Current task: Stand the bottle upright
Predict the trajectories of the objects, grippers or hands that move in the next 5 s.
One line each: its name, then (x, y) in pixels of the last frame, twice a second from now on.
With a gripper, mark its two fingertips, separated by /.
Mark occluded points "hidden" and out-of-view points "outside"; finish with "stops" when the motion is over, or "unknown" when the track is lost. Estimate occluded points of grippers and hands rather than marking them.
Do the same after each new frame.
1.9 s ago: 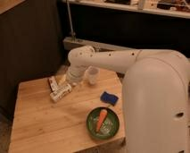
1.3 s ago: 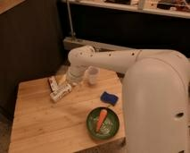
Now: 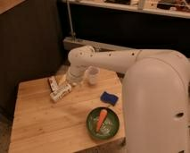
robot's right gripper: (60, 85)/(80, 87) (60, 85)/(80, 87) (66, 74)/(86, 79) (67, 70)/(86, 75) (64, 72)/(82, 77) (66, 76)/(83, 82) (65, 77)/(81, 83) (64, 79)/(80, 84) (63, 81)/(79, 85) (65, 82)/(80, 87) (69, 84)/(77, 86)

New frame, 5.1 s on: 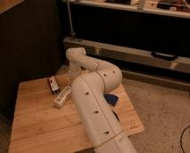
white labeled bottle: (65, 95) (66, 95) (65, 88) (65, 90) (66, 92) (66, 94) (67, 95) (68, 95) (69, 96) stops
robot's right gripper: (70, 84)/(76, 86) (73, 82)/(74, 82) (72, 73)/(73, 74) (70, 74)/(71, 75) (70, 76)/(71, 76) (68, 76)/(75, 77) (70, 77)/(71, 77) (68, 77)/(74, 78) stops

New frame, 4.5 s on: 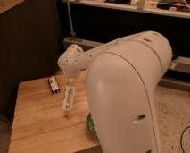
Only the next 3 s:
white labeled bottle: (69, 96) (69, 97) (69, 97) (69, 97) (69, 95) (70, 92) (70, 89)
robot's right gripper: (68, 78)/(74, 78) (67, 78)/(73, 78) (66, 78)/(73, 78) (63, 78)/(74, 77) stops

